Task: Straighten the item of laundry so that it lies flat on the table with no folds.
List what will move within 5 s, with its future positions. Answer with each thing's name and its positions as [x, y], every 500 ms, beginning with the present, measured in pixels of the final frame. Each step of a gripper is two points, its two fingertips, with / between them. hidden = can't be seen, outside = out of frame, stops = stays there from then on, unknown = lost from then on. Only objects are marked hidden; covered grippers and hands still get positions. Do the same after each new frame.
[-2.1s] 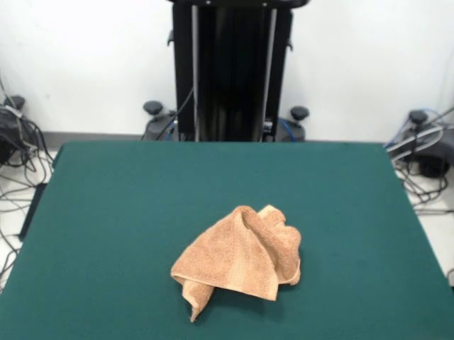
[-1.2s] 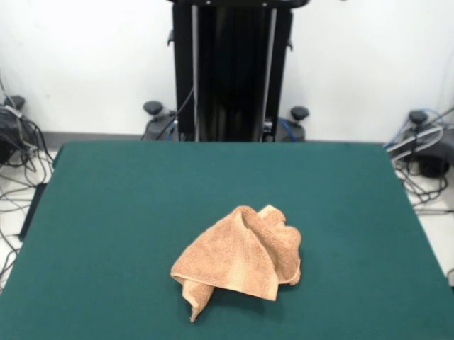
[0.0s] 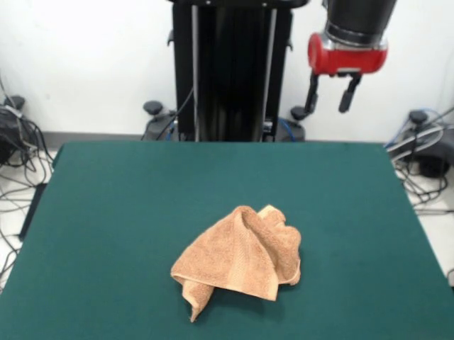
robot gripper: [309, 112]/[343, 111] [312, 129]/[348, 129] [315, 142]/[353, 142] [317, 156]/[356, 156] [312, 174]/[353, 175] [291, 190]/[332, 191] [274, 199]/[315, 201] [267, 207]/[309, 208] [262, 217]/[306, 220] [260, 223]/[305, 226] [252, 231]/[299, 234]

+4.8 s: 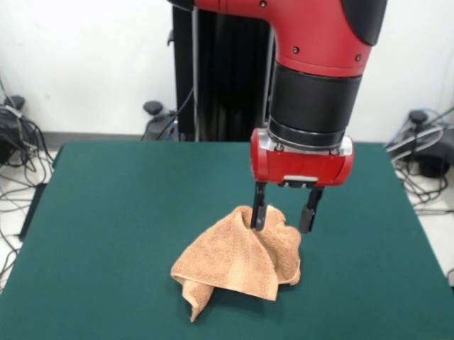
robot gripper: [257, 229]/[304, 232] [241, 237]/[287, 240] [223, 242]/[267, 246] [233, 248]/[276, 251] [255, 255]/[298, 257] [251, 266]/[293, 269] [245, 272]/[286, 275] [250, 274]/[291, 276] [250, 279]/[290, 281] [250, 284]/[289, 286] [251, 284]/[289, 286]

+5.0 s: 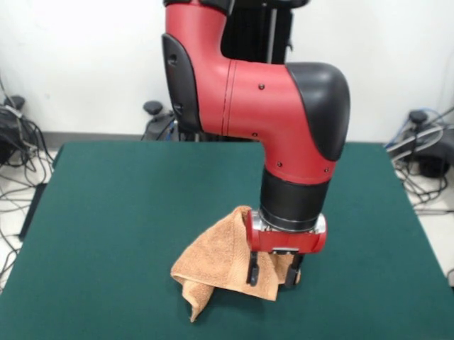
robot gripper: [251, 284]/[289, 286] [249, 282]/[287, 285] [242, 281]/[280, 284] [239, 288]/[277, 290] [240, 293]/[276, 295] [241, 292]/[278, 293] [266, 288]/[302, 288] [261, 289]/[298, 289] [256, 291]/[292, 291] [252, 290]/[287, 291] [251, 288]/[283, 290]

